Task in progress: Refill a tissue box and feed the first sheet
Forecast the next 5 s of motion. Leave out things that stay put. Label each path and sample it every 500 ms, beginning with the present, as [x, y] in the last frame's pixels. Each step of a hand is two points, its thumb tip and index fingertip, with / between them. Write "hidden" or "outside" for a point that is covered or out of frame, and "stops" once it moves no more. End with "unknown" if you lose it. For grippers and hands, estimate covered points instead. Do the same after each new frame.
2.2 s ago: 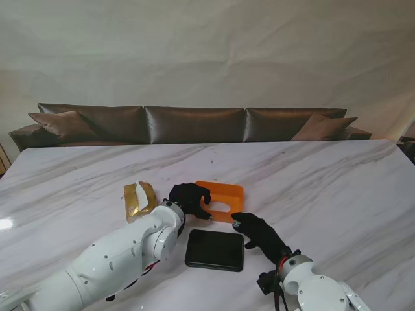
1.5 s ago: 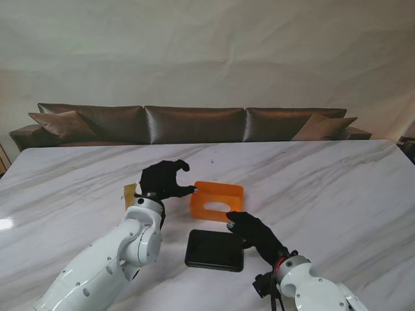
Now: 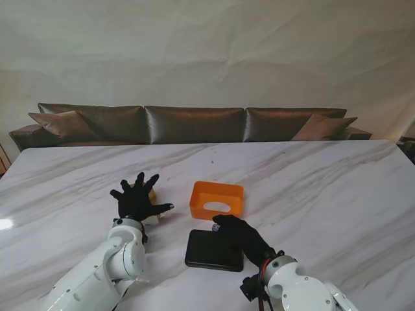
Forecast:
gold tissue pack: [141, 203] [142, 202] [142, 201] [147, 197] [152, 192] [172, 183] [203, 185] [212, 196] [213, 198] stops
left hand: [173, 206]/[158, 175] [171, 213]/[165, 182] [160, 212]/[165, 191] [160, 202]/[164, 186] [160, 191]/[164, 180] [176, 185]/[181, 168] [201, 185]/[205, 170] [211, 194]/[216, 179] [214, 196]/[219, 180] [215, 193]/[221, 179] [216, 172]/[221, 165]
right hand: [230, 247]/[213, 218] [225, 249]/[209, 219] [225, 248]/[208, 219] [218, 242]/[210, 219] [211, 235]/[213, 218] [213, 238]/[218, 207] [224, 222]/[229, 184] [226, 215]/[234, 178] [221, 217]/[233, 183] [215, 212]/[230, 188] [211, 206]/[228, 192]

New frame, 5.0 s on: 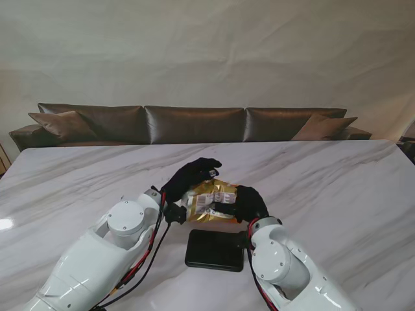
gold tissue pack: [212, 201] [215, 194] [216, 189] [213, 189] [215, 187] [217, 184] [218, 185] [219, 188] [219, 190] [219, 194] [221, 196]
left hand: [216, 172]/[221, 165] [201, 183]/[197, 177] [194, 189]/[186, 186] [203, 187]/[195, 185] [205, 186]/[196, 182] [206, 181]/[196, 181] [205, 181]/[196, 182] [205, 183]/[197, 184] [206, 185]/[198, 186] [210, 182]/[197, 189] [213, 181]/[199, 190]
right hand: [211, 206]/[228, 192] [215, 194]/[231, 185] [216, 187]/[232, 181] [213, 186]/[230, 182] [216, 184]/[233, 179] [228, 183]/[243, 175] [238, 190]/[253, 181] [241, 200]/[255, 189] [244, 211]/[258, 198] [243, 211]/[257, 199] [242, 212]/[255, 200]

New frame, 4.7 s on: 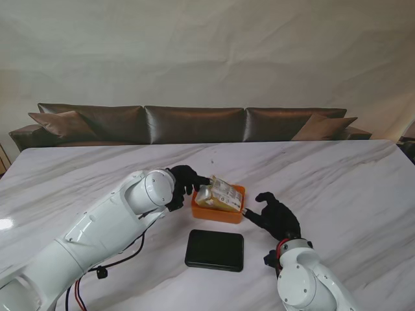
gold tissue pack: [219, 195] [222, 197] [224, 198] [224, 198] [224, 198] [224, 198] [224, 198] [224, 198] [225, 196] [222, 188] [216, 178]
orange tissue box: [218, 202] [220, 203] [221, 203] [222, 203] [222, 203] [221, 203] [221, 203] [221, 202] [222, 201] [220, 193] [214, 184]
left hand: [212, 181]/[197, 190] [213, 181]/[201, 190] [211, 182]/[201, 191] [203, 185]/[201, 190] [187, 188]/[198, 187] [187, 190]/[201, 189] [190, 200]/[204, 200] [188, 204]/[202, 203] [191, 203]/[202, 202] [193, 206]/[203, 201] [195, 202]/[203, 194]
right hand: [243, 211]/[256, 199] [242, 212]/[254, 201] [241, 215]/[252, 205] [239, 217]/[249, 209] [237, 218]/[248, 211] [236, 219]/[246, 213] [236, 220]/[246, 214] [237, 220]/[246, 214] stops

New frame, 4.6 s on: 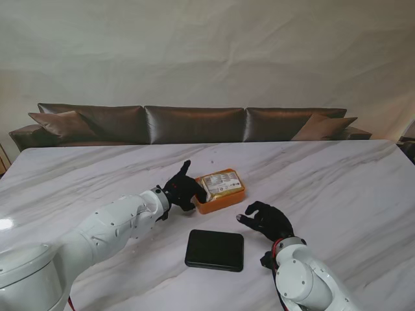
gold tissue pack: [221, 186] [214, 175] [207, 165] [202, 160] [205, 165] [208, 172] [211, 177] stops
orange tissue box: [219, 191] [213, 182] [207, 174] [203, 168] [203, 172] [206, 178] [209, 183] [208, 184] stops
left hand: [194, 207]/[203, 201] [195, 201]/[204, 192] [197, 195]/[204, 182] [197, 188]/[200, 171] [199, 189]/[198, 167] [202, 191]/[199, 169] [206, 195]/[202, 172] [206, 198]/[202, 175] stops
right hand: [237, 217]/[246, 213] [238, 216]/[247, 213] [238, 216]/[247, 213] [232, 219]/[242, 212] [218, 219]/[233, 209] [207, 213]/[228, 211] [203, 204]/[227, 208] [208, 197]/[228, 205] [214, 194]/[232, 202] [213, 203]/[229, 207] [199, 209]/[217, 210]

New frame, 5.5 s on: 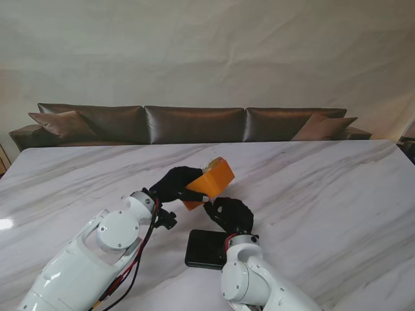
gold tissue pack: [209, 176] [209, 178] [208, 178] [207, 177] [206, 178] [205, 177] [204, 177] [204, 178] [201, 175] [193, 173] [193, 177]
orange tissue box: [207, 184] [207, 186] [207, 186] [206, 185] [206, 186] [205, 185] [204, 185] [204, 185] [201, 182] [194, 181] [194, 184]
left hand: [208, 199]/[203, 176] [209, 200]/[204, 177] [210, 200]/[204, 177] [208, 199]/[203, 176] [208, 199]/[202, 177] [207, 200]/[202, 178] [207, 199]/[201, 177] [207, 198]/[201, 177] [205, 196]/[200, 176] [199, 197]/[197, 178] [199, 201]/[200, 184]
right hand: [206, 203]/[215, 207] [207, 204]/[213, 205] [207, 208]/[215, 204] [204, 215]/[220, 202] [206, 208]/[220, 196] [212, 204]/[217, 195] [213, 209]/[216, 202] [213, 216]/[217, 210] [216, 218]/[227, 210] [223, 217]/[240, 209] [227, 218]/[244, 210]

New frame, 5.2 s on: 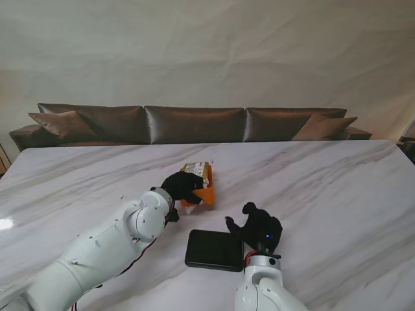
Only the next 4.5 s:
gold tissue pack: [196, 178] [204, 179] [206, 183] [206, 183] [206, 184] [206, 185] [206, 187] [206, 188] [206, 188] [202, 191]
orange tissue box: [196, 185] [204, 189] [205, 190] [205, 190] [205, 191] [206, 193] stops
left hand: [202, 202]/[202, 187] [206, 204]/[207, 196] [204, 188]/[207, 183] [200, 172]/[201, 167] [202, 166]/[200, 161] [200, 169]/[196, 168] [198, 172]/[193, 174] [196, 176]/[189, 180] [194, 185]/[187, 187] [195, 196]/[187, 195]
right hand: [227, 218]/[244, 211] [225, 217]/[242, 216] [215, 215]/[232, 220] [204, 214]/[219, 220] [197, 211]/[213, 215] [198, 206]/[214, 208] [198, 200]/[216, 202] [202, 194]/[220, 195] [212, 188]/[229, 190] [214, 185]/[231, 187]

